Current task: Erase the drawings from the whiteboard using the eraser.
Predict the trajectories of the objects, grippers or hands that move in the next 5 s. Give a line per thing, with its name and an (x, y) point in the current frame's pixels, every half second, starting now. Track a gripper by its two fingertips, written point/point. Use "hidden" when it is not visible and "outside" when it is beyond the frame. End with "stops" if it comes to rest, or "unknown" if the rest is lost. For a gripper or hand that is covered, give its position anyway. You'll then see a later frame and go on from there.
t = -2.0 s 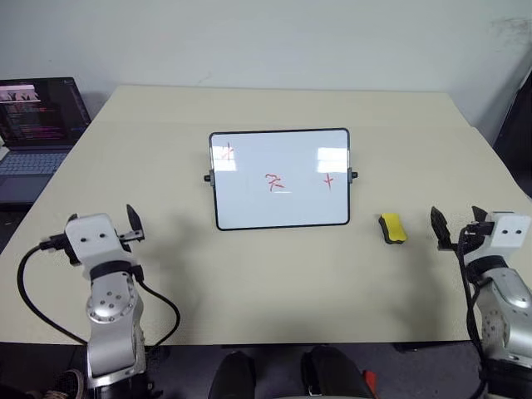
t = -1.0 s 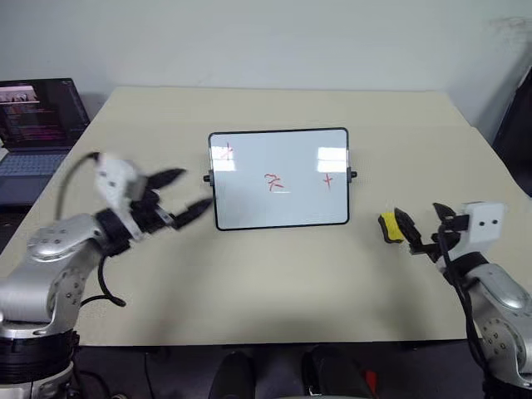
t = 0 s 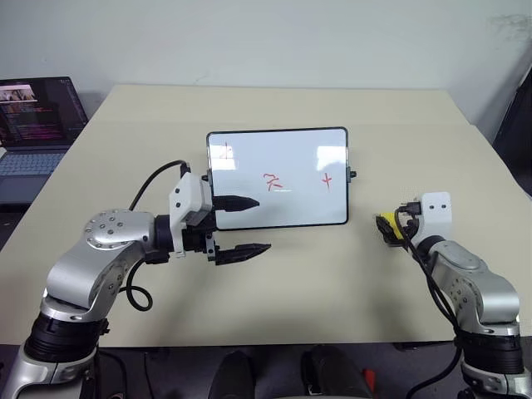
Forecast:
yellow and black eraser: (391, 228) (391, 228) (376, 220) (339, 204) (267, 163) (233, 148) hidden hidden hidden hidden hidden
left gripper: (259, 204)/(271, 245) (258, 206)/(270, 248) (239, 204)/(256, 240) (194, 191)/(223, 216) (174, 187)/(206, 208) (170, 181)/(203, 202) (175, 170)/(206, 192) (176, 163)/(208, 186) (175, 166)/(206, 189) stops
right gripper: (376, 216)/(414, 213) (377, 217)/(404, 214) (361, 212)/(383, 207) (320, 201)/(338, 191) (255, 166)/(270, 154) (223, 153)/(236, 140) (222, 155)/(235, 141) (219, 149)/(230, 135) (218, 156)/(229, 142) (218, 162)/(228, 147) (223, 162)/(232, 147)

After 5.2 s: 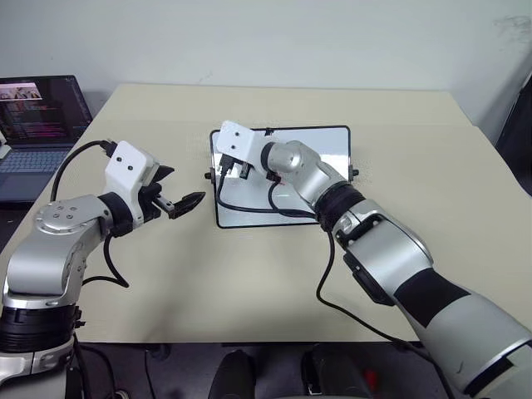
left gripper: (175, 169)/(206, 192) (176, 170)/(207, 194) (176, 171)/(207, 195) (177, 169)/(208, 193) (178, 168)/(208, 192) (179, 168)/(209, 192) (184, 167)/(214, 192) (190, 167)/(219, 193) stops
right gripper: (224, 161)/(234, 146) (222, 161)/(231, 146) (216, 167)/(224, 151) (216, 172)/(222, 155) (215, 166)/(221, 149) (214, 167)/(219, 150) (216, 165)/(221, 149) (222, 162)/(227, 145) (217, 170)/(221, 153) (210, 173)/(214, 157) (212, 169)/(217, 152)

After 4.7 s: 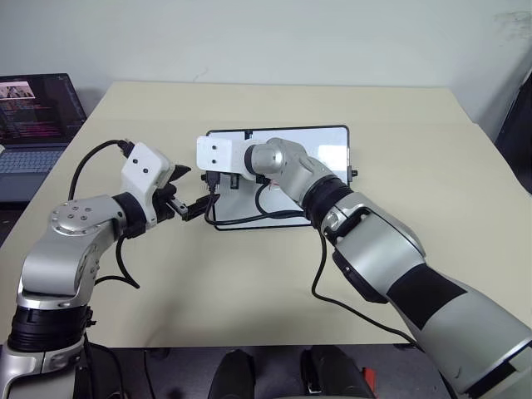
yellow and black eraser: hidden hidden hidden (254, 148) (324, 199) (310, 197) (284, 188) (269, 184) (278, 191) stops
left gripper: (191, 169)/(220, 195) (196, 165)/(224, 192) (201, 162)/(229, 189) (209, 159)/(236, 188) (214, 168)/(236, 200) (210, 176)/(232, 207) (203, 192)/(224, 222) (199, 193)/(222, 223) (202, 191)/(224, 223) stops
right gripper: (209, 172)/(213, 155) (213, 167)/(220, 150) (217, 163)/(227, 145) (236, 152)/(251, 134) (304, 200)/(320, 186) (294, 199)/(308, 184) (271, 192)/(282, 175) (261, 189)/(270, 173) (271, 198)/(278, 180) (270, 199)/(275, 182) (271, 203)/(276, 185)

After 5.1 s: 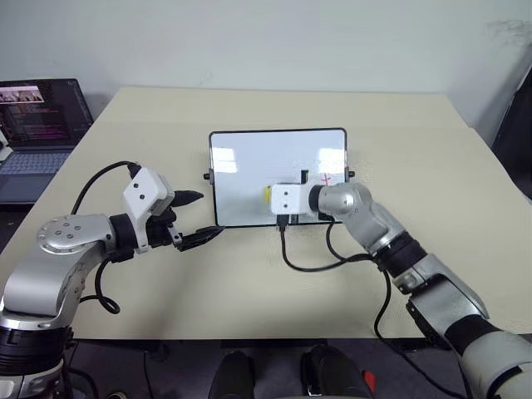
yellow and black eraser: (278, 195) (294, 193) (285, 178) (281, 188) (298, 208) (327, 201) (334, 179) (333, 176) (332, 173) (333, 174) (335, 195)
left gripper: (205, 195)/(225, 227) (217, 192)/(236, 224) (219, 192)/(238, 225) (217, 198)/(236, 230) (229, 193)/(247, 228) (245, 193)/(259, 229) (251, 195)/(265, 231) stops
right gripper: (272, 204)/(276, 185) (288, 201)/(292, 183) (277, 185)/(279, 167) (275, 196)/(275, 178) (283, 213)/(293, 198) (316, 205)/(328, 192) (324, 182)/(336, 168) (323, 179)/(336, 166) (323, 177)/(335, 163) (324, 178)/(336, 164) (325, 198)/(337, 185)

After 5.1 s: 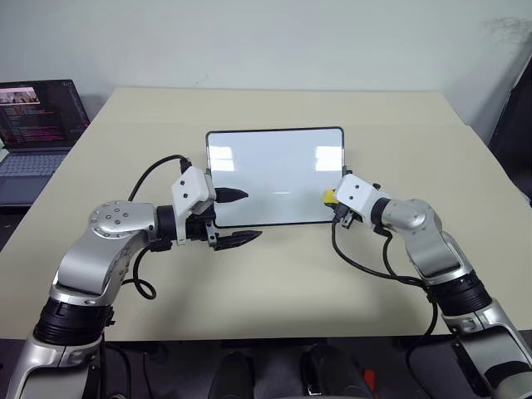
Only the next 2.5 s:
yellow and black eraser: (336, 200) (339, 199) (388, 234) stops
left gripper: (249, 195)/(263, 232) (258, 191)/(269, 229) (305, 204)/(308, 248) (277, 205)/(288, 239) (231, 200)/(256, 221) (161, 212)/(205, 216)
right gripper: (325, 204)/(338, 190) (326, 200)/(340, 188) (376, 230)/(398, 224) (375, 224)/(404, 221) (375, 222)/(412, 223) (373, 220)/(417, 222)

